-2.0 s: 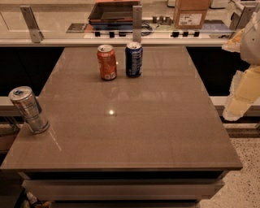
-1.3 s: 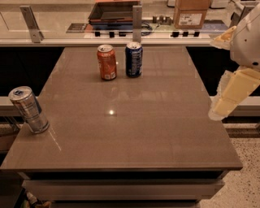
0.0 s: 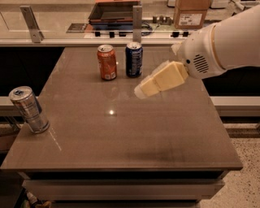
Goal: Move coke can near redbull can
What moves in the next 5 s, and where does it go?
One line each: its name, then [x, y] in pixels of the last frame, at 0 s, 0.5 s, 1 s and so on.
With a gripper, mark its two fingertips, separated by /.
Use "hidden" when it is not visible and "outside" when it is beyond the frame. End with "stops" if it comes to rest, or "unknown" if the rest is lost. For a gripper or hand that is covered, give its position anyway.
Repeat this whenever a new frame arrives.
white gripper with yellow fingers: [138, 94]/[172, 47] [125, 88]/[168, 50] [118, 86]/[161, 53] [116, 86]/[159, 53] [108, 84]/[152, 54] [98, 81]/[144, 51] [92, 79]/[138, 50] [89, 78]/[133, 51] [88, 79]/[128, 53] [85, 80]/[123, 54] [84, 77]/[118, 53]

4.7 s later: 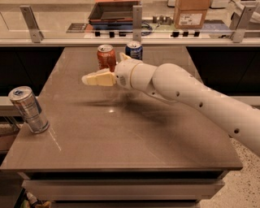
red coke can: [107, 63] [105, 63] [103, 63] [95, 65] [94, 64] [96, 64] [101, 65] [105, 64] [109, 64] [112, 66] [112, 73]
white gripper with yellow fingers: [84, 80]/[121, 54] [83, 76]/[116, 52] [82, 72]/[110, 50] [87, 65]/[101, 54] [88, 65]/[101, 55] [91, 65]/[103, 56] [97, 66]/[108, 57] [101, 65]/[113, 55] [105, 65]/[117, 55] [109, 68]/[120, 56] [109, 76]/[121, 63]

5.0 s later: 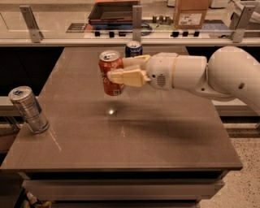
red coke can: [112, 73] [105, 82] [95, 91] [82, 97] [72, 101] [64, 106] [59, 109] [57, 111] [57, 114] [58, 116] [58, 119]
white gripper with yellow fingers: [109, 76]/[121, 63] [102, 85]/[114, 70] [91, 95]/[104, 78] [78, 103]/[91, 83] [67, 108]/[81, 87] [60, 112]/[73, 92] [54, 116]/[67, 95] [52, 118]/[65, 99] [52, 120]/[65, 102] [53, 123]/[66, 105] [54, 126]/[67, 108]

